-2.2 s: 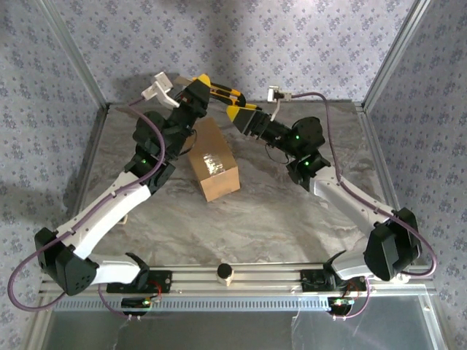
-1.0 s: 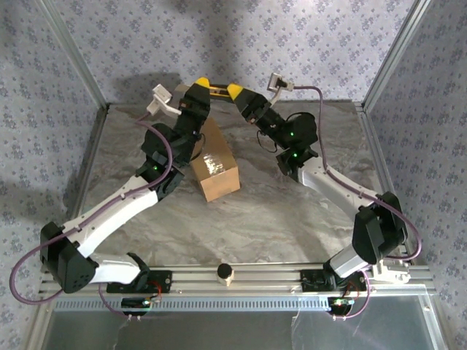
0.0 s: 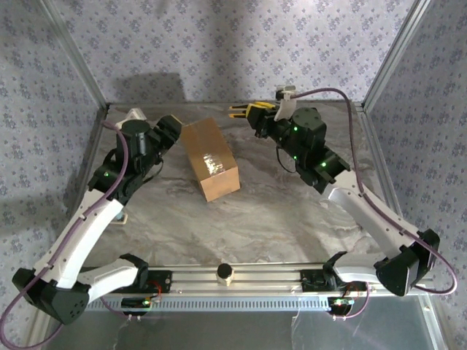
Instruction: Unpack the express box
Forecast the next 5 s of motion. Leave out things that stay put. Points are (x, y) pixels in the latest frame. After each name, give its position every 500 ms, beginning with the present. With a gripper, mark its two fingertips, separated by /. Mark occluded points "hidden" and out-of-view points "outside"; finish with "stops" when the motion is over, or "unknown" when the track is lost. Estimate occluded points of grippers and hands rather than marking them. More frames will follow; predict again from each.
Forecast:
brown cardboard box: (209, 160) (209, 160) (212, 161) (219, 165) (221, 170) (223, 174) (223, 174) (223, 174) (227, 179) stops
yellow and black utility knife: (260, 112) (261, 123) (253, 141) (252, 153) (258, 159) (259, 159) (241, 140) (240, 137) (240, 137) (238, 138) (229, 141)
robot's left gripper: (165, 134)/(175, 122) (166, 160)/(173, 152) (180, 175)/(186, 170) (196, 183)/(202, 178) (199, 193)/(205, 189) (181, 192)/(190, 186) (170, 153)/(182, 142) (179, 139)/(187, 131) (187, 150)/(195, 143) (181, 152)/(191, 144) (187, 157)/(198, 149)
robot's right gripper: (249, 106)/(254, 106) (254, 115)/(259, 114) (234, 138)/(238, 135) (238, 149)/(243, 146) (248, 163)/(253, 161) (250, 150)/(255, 147) (226, 136)/(230, 133) (225, 132)/(230, 129) (224, 132)/(229, 129) (222, 133)/(227, 130) (215, 135)/(219, 132)

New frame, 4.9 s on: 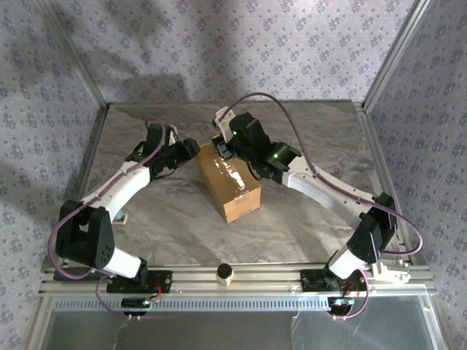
yellow and black utility knife: (230, 141) (227, 141) (224, 140) (221, 144) (216, 152) (213, 159) (215, 161) (225, 156) (230, 152) stops
robot's left gripper: (187, 157)/(198, 149) (188, 157)/(198, 149) (188, 156)/(198, 149) (188, 157)/(198, 149) (188, 157)/(198, 149) (188, 157)/(197, 150) (187, 159)/(197, 152) (188, 147)/(201, 141) (201, 152)/(213, 148) (205, 153)/(216, 149) (207, 154)/(216, 150)
robot's right gripper: (216, 138)/(220, 135) (213, 135)/(217, 132) (212, 134)/(216, 130) (209, 137)/(213, 133) (205, 142)/(209, 138) (204, 145)/(207, 141) (207, 149)/(210, 145) (218, 146)/(222, 142) (220, 145)/(224, 142) stops

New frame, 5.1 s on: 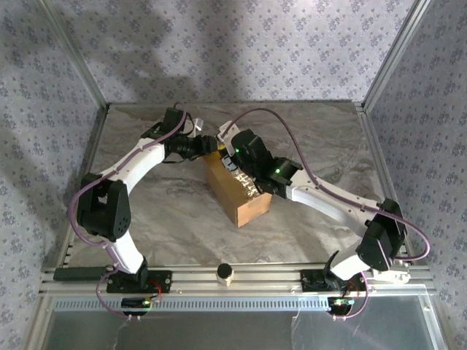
yellow and black utility knife: (232, 155) (236, 159) (239, 164) (242, 169) (244, 169) (245, 172) (245, 176) (245, 179) (245, 181) hidden hidden
robot's right gripper: (223, 148)/(227, 145) (228, 155)/(232, 152) (233, 161)/(237, 158) (234, 166)/(239, 163) (237, 167)/(241, 164) (240, 172)/(244, 170) (241, 176)/(245, 174) (241, 178)/(246, 175) (242, 181)/(247, 178) (244, 184)/(249, 181) (247, 186)/(251, 183)

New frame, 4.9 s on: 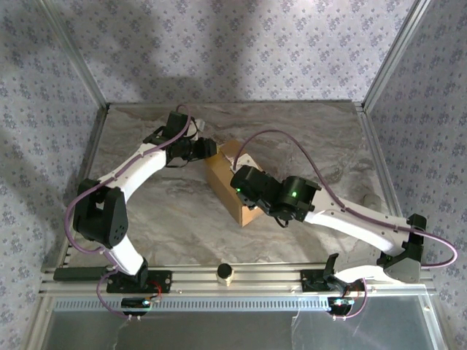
robot's right gripper: (246, 186)/(251, 183) (250, 188)/(254, 185) (246, 190)/(251, 187) (241, 190)/(246, 187) (234, 174)/(238, 171) (237, 167)/(241, 164) stops

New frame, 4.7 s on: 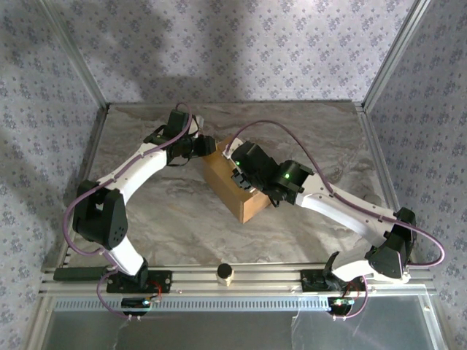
robot's left gripper: (205, 149)/(213, 147) (205, 149)/(213, 147) (204, 149)/(212, 147) (205, 146)/(213, 145) (203, 146)/(215, 144) (201, 147)/(213, 145) (220, 143)/(228, 142) (225, 148)/(233, 147) stops
robot's right gripper: (239, 169)/(243, 165) (241, 172)/(245, 169) (244, 178)/(248, 174) (244, 180)/(248, 176) (243, 180)/(247, 177) (242, 180)/(245, 176) (241, 180)/(245, 176) (243, 181)/(247, 177) (245, 184)/(249, 181) (248, 188)/(252, 185) (250, 195)/(255, 193)

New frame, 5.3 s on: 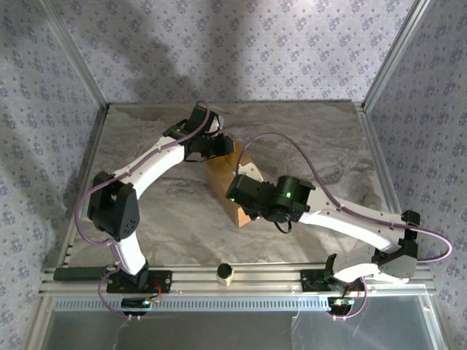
robot's left gripper: (225, 151)/(231, 149) (225, 151)/(230, 149) (225, 150)/(230, 149) (224, 150)/(229, 149) (216, 145)/(221, 144) (214, 138)/(225, 136) (195, 143)/(206, 139) (172, 157)/(185, 153) (169, 161)/(181, 156) (179, 172)/(191, 167) (194, 171)/(205, 166)
robot's right gripper: (253, 200)/(257, 197) (257, 207)/(262, 204) (264, 214)/(269, 211) (269, 219)/(274, 216) (278, 227)/(283, 223) (291, 208)/(296, 206) (320, 178)/(325, 178) (314, 171)/(318, 170) (309, 173)/(317, 171) (293, 165)/(308, 164) (269, 158)/(284, 162)

